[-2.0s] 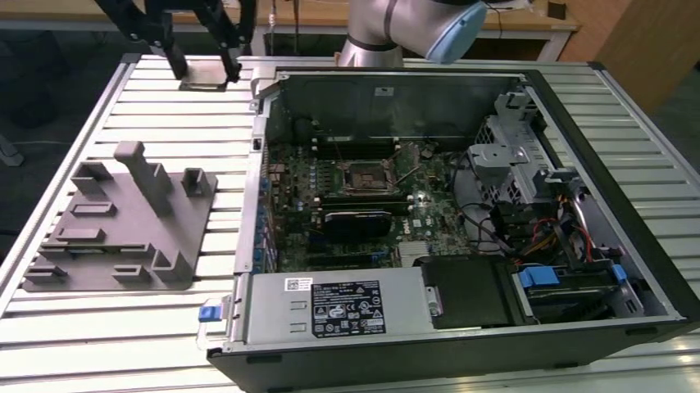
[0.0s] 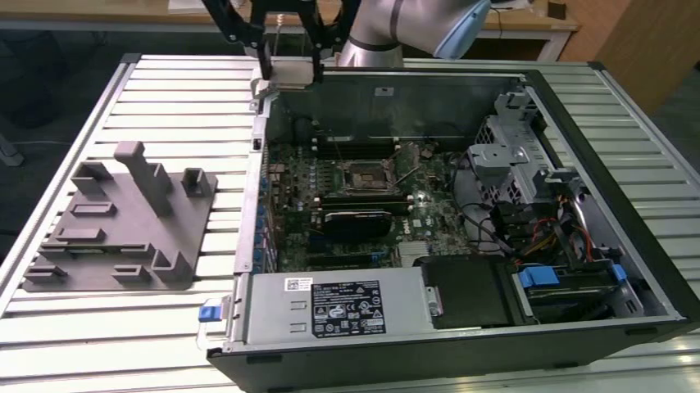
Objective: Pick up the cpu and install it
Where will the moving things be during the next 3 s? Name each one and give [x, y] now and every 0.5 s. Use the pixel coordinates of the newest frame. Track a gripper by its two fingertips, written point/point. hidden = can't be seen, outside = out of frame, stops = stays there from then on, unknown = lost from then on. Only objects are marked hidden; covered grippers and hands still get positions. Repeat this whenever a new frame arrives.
square silver CPU chip: [292, 74] [311, 74] [330, 74] [342, 76] [342, 80] [342, 86] [342, 90]
gripper: [314, 77]/[272, 76] [333, 77]/[290, 76] [351, 77]/[309, 76] [363, 77]/[321, 76] [363, 83]/[321, 82] [362, 90]/[321, 89] [362, 93]/[322, 92]

